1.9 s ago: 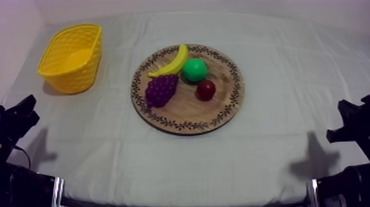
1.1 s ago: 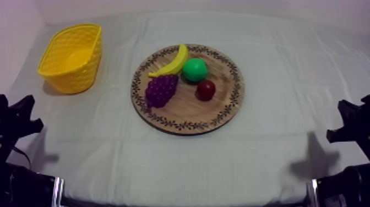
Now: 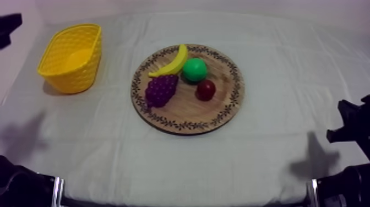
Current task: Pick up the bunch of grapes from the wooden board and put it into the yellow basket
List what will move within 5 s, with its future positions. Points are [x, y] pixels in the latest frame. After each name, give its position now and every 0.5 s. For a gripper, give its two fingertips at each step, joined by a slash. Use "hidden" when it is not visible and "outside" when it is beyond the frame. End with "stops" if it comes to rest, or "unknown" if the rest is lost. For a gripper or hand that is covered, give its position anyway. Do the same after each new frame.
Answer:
robot's left gripper: [20, 26]/[20, 26] outside [117, 1]/[117, 1] [148, 39]/[148, 39] [155, 63]/[155, 63] [144, 69]/[155, 73] [126, 73]/[161, 85] [131, 78]/[165, 92] [144, 87]/[176, 103] [149, 86]/[179, 103] [149, 86]/[173, 99]

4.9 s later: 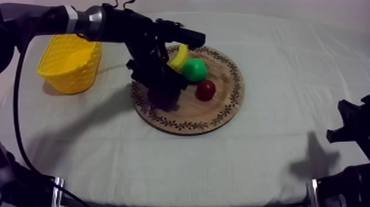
purple grape bunch: [163, 93] [164, 93] [139, 93] [108, 96] [65, 92] [56, 50] [60, 34] [70, 44] [77, 58] [76, 65] [75, 66]
robot's left gripper: [148, 86]/[174, 100] [151, 87]/[173, 98] [142, 85]/[165, 96] [93, 93]/[117, 102] [51, 96]/[75, 100] [42, 55]/[67, 52] [46, 31]/[69, 27] [63, 49]/[84, 47] [64, 55]/[88, 53] [58, 49]/[88, 46] [46, 58]/[65, 57]

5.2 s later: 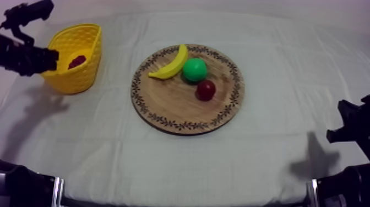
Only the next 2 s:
robot's left gripper: [40, 70]/[56, 69] [37, 101]/[42, 101] [37, 112]/[38, 112] [35, 111]/[35, 111] [32, 105]/[32, 105]

